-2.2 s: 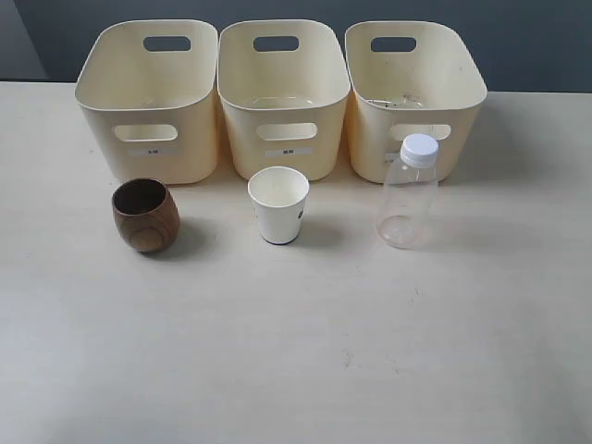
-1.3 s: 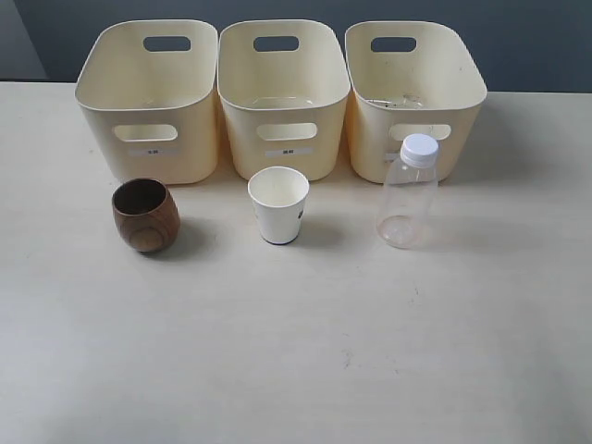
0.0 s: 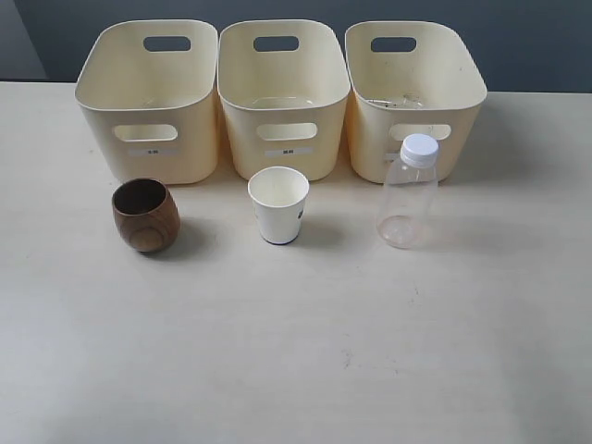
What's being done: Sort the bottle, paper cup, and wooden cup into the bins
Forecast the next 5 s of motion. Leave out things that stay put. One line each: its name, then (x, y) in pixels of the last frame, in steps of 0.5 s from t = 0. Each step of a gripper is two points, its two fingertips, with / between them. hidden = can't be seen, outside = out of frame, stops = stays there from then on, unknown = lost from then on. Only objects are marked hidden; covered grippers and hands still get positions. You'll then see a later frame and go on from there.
clear plastic bottle with white cap: (408, 191) (408, 191) (408, 191) (408, 191) (408, 191) (408, 191) (408, 191) (408, 191) (409, 191) (410, 191) (425, 138)
robot's right gripper: outside outside outside (524, 93)/(524, 93) (434, 109)/(480, 100) (422, 114)/(474, 107) (399, 136)/(455, 117) (397, 152)/(453, 131) (387, 151)/(440, 132) (385, 149)/(435, 133) (386, 139)/(420, 132)

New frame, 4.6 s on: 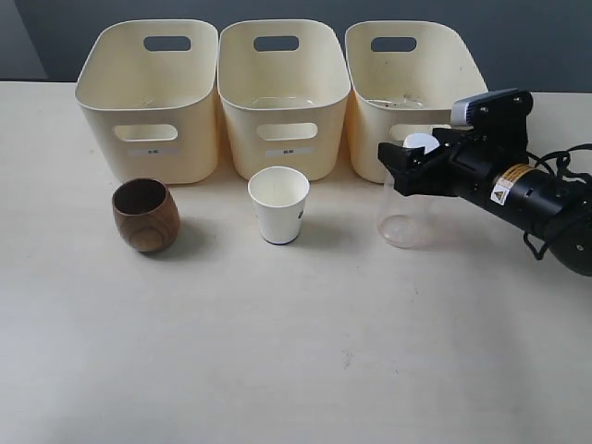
clear plastic bottle with white cap: (410, 191) (429, 125) (449, 58) (445, 44) (407, 81) hidden hidden hidden hidden (403, 117) (403, 117)
robot's right gripper: (383, 151)/(433, 135) (390, 100)/(426, 91) outside outside outside (374, 4)/outside (318, 55)/(353, 64) (265, 122)/(310, 126) (272, 144)/(304, 150) (291, 176)/(326, 180) (290, 179)/(325, 185)

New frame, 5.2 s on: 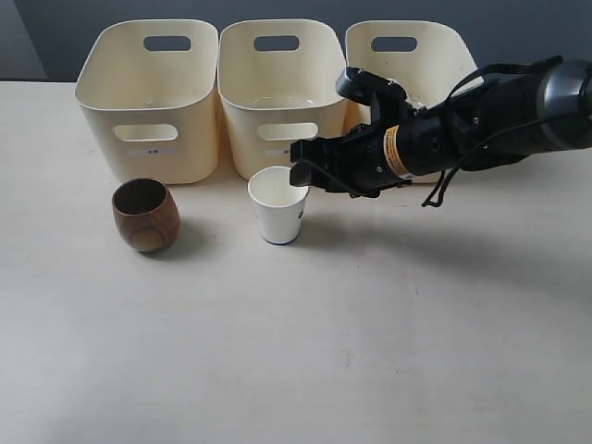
white paper cup: (278, 204) (278, 204) (278, 204) (276, 206) (231, 111) (272, 49) (280, 98) (291, 110) hidden (300, 104) (302, 104)
robot's right gripper: (290, 178)/(325, 185) (290, 188)/(324, 196) (283, 189)/(317, 197) (296, 197)/(297, 197) (257, 100)/(258, 100) (308, 23)/(309, 24) (289, 48)/(316, 49) (248, 61)/(277, 64) (148, 112)/(180, 109) (133, 180)/(182, 173) (142, 192)/(184, 187)

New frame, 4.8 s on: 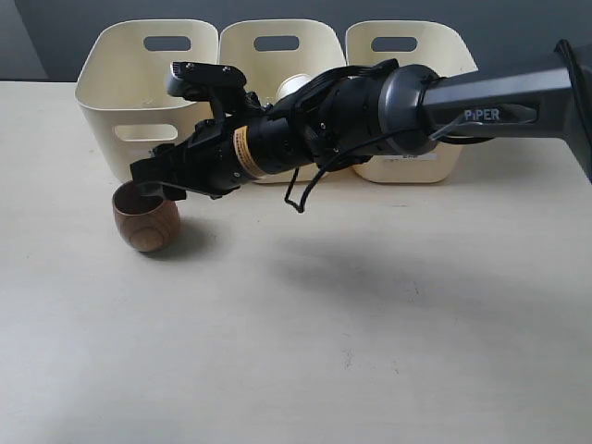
brown wooden cup: (146, 216) (146, 216) (146, 216) (146, 216) (144, 217) (133, 221) (99, 199) (100, 71) (116, 55) (133, 73) (142, 86)
robot's right gripper: (139, 187)/(180, 180) (142, 192)/(182, 189) (145, 181)/(186, 182) (142, 182)/(183, 185) (140, 194)/(179, 196) (152, 197)/(164, 197) (134, 196)/(138, 197) (128, 51)/(133, 52) (170, 6)/(175, 7) (147, 29)/(178, 28) (115, 23)/(163, 24)

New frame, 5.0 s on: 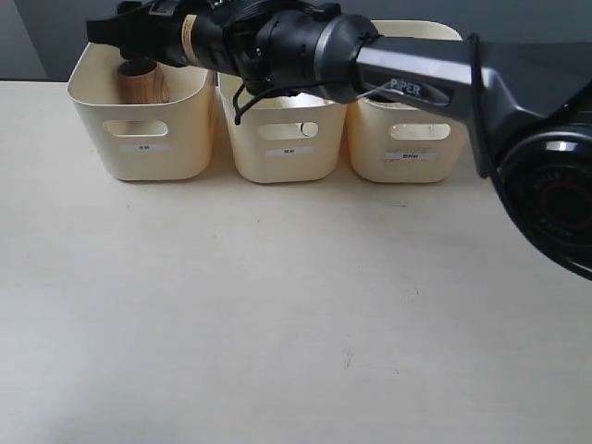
robot's right gripper: (115, 23)/(163, 24) outside (352, 39)/(401, 37) (454, 134)/(508, 131) (494, 163)/(552, 164) (511, 164)/(570, 167) (547, 184)/outside outside outside outside outside

